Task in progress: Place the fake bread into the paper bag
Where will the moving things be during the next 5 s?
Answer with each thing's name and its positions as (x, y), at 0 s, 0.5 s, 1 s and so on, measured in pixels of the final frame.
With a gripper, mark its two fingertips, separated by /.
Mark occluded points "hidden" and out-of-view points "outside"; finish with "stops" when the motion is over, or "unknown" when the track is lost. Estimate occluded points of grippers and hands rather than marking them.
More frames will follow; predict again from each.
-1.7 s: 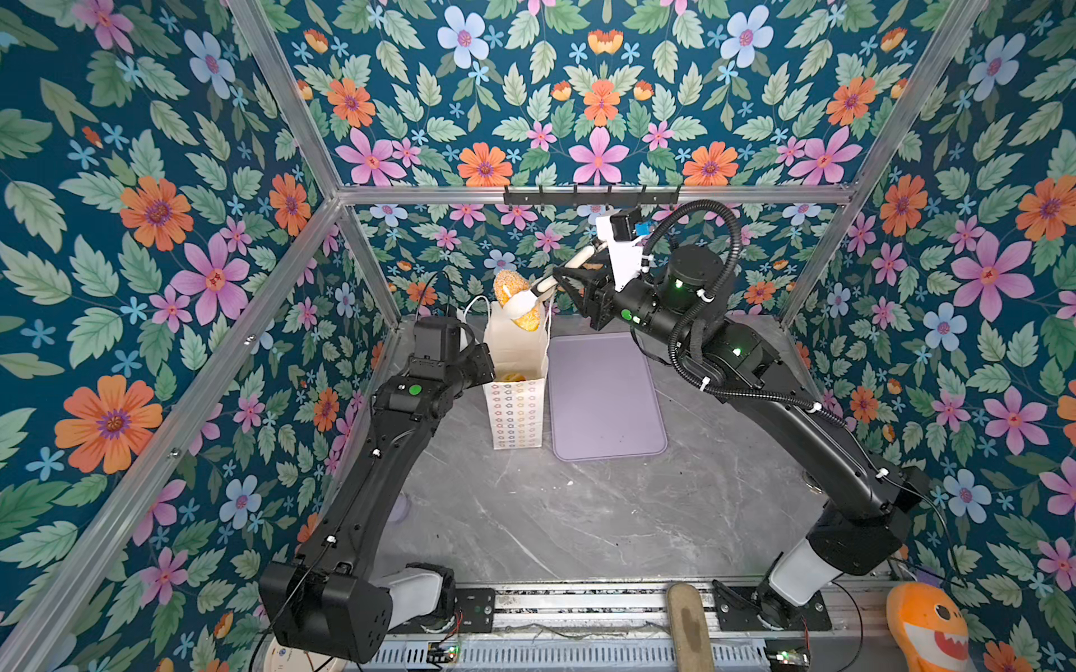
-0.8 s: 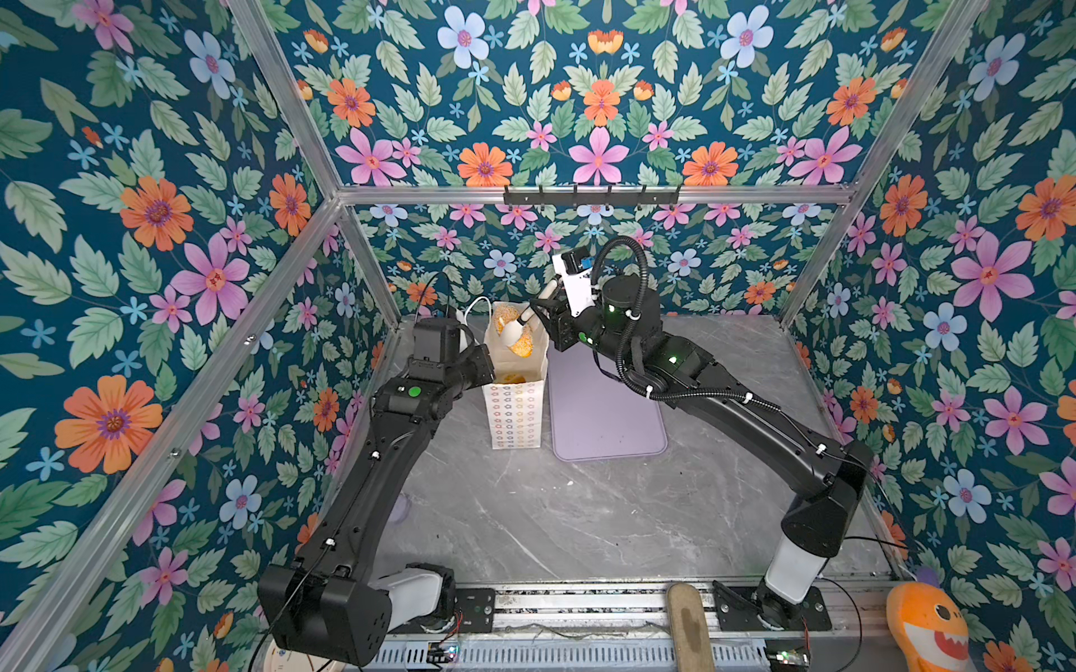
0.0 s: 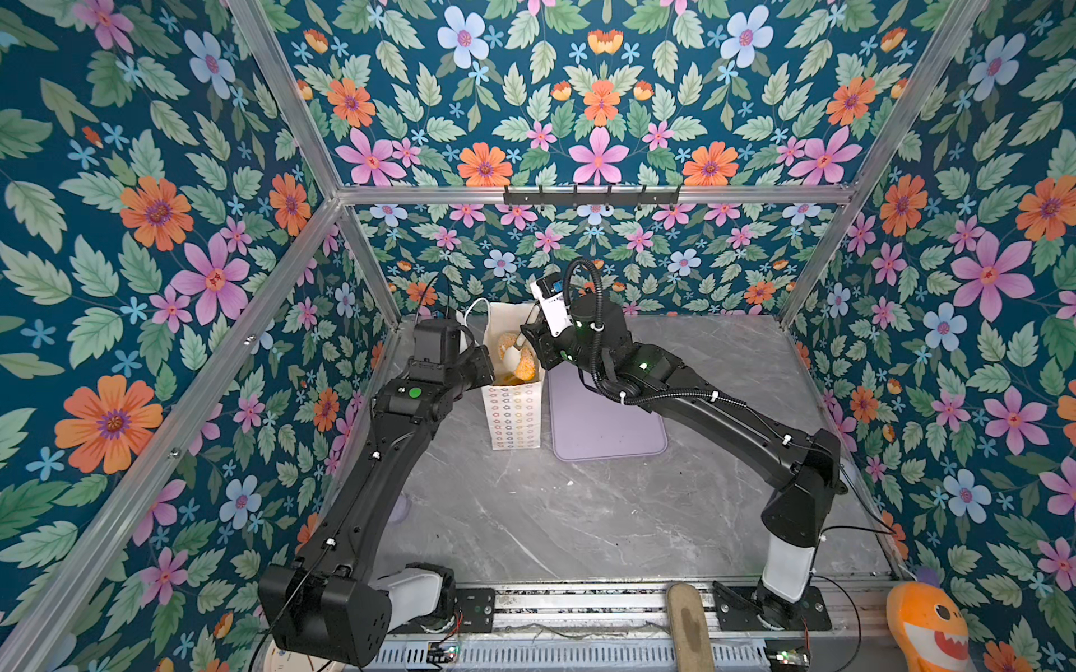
metal tongs with white tips: (525, 331) (520, 331) (517, 328) (536, 313) (574, 306) (623, 315) (666, 338) (694, 382) (705, 417) (702, 430) (697, 431)
left gripper: (486, 354)/(491, 358) (486, 354)/(491, 358) (486, 354)/(491, 358) (486, 354)/(491, 357) (488, 351)/(493, 354) (486, 338)/(492, 341) stops
right gripper: (528, 331)/(521, 324) (523, 332)/(516, 324) (520, 329)/(513, 320) (541, 314)/(534, 304) (578, 308)/(573, 300) (625, 318)/(620, 309) (668, 340)/(662, 333) (699, 378)/(687, 371) (713, 401)/(696, 397) (711, 406)/(692, 405) (707, 403)/(685, 403)

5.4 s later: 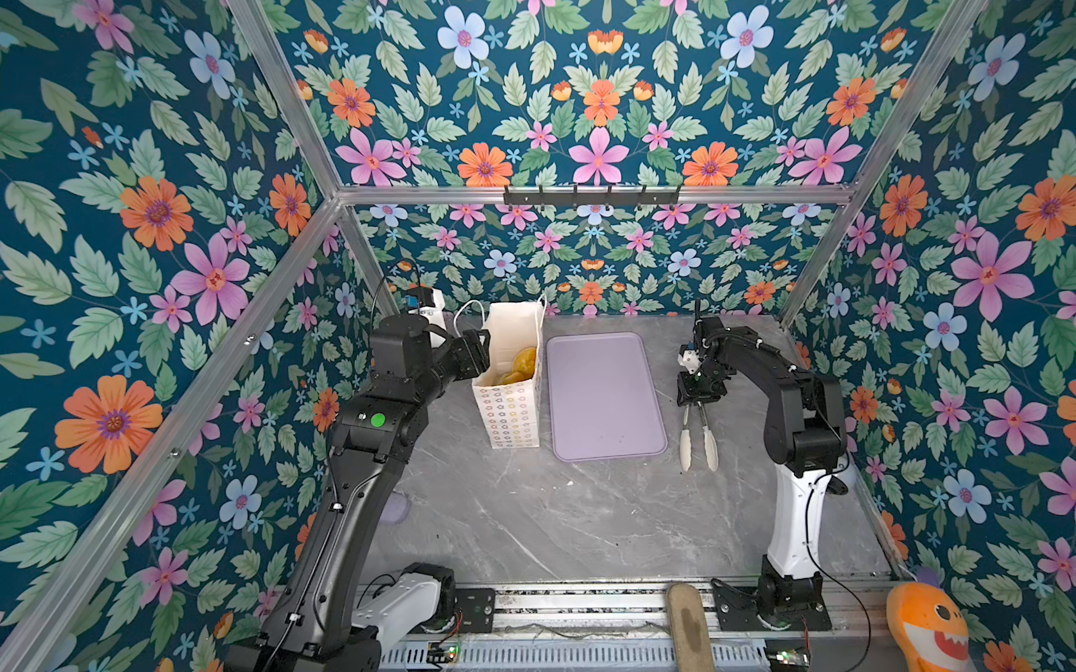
left gripper: (482, 334)/(489, 338) (482, 334)/(489, 338) (482, 334)/(489, 338) (482, 333)/(489, 337) (478, 334)/(487, 337) (437, 334)/(456, 331) (397, 371)/(420, 367) (393, 401)/(417, 396) (403, 421)/(428, 413) (425, 409)/(451, 402) (436, 404)/(461, 400)
right gripper: (708, 402)/(681, 402) (712, 399)/(674, 400) (715, 391)/(677, 395) (716, 384)/(680, 390) (705, 352)/(684, 364) (705, 338)/(691, 350) (716, 357)/(707, 376) (723, 377)/(714, 399) (724, 401)/(715, 424) (717, 408)/(709, 433) (721, 408)/(711, 435)

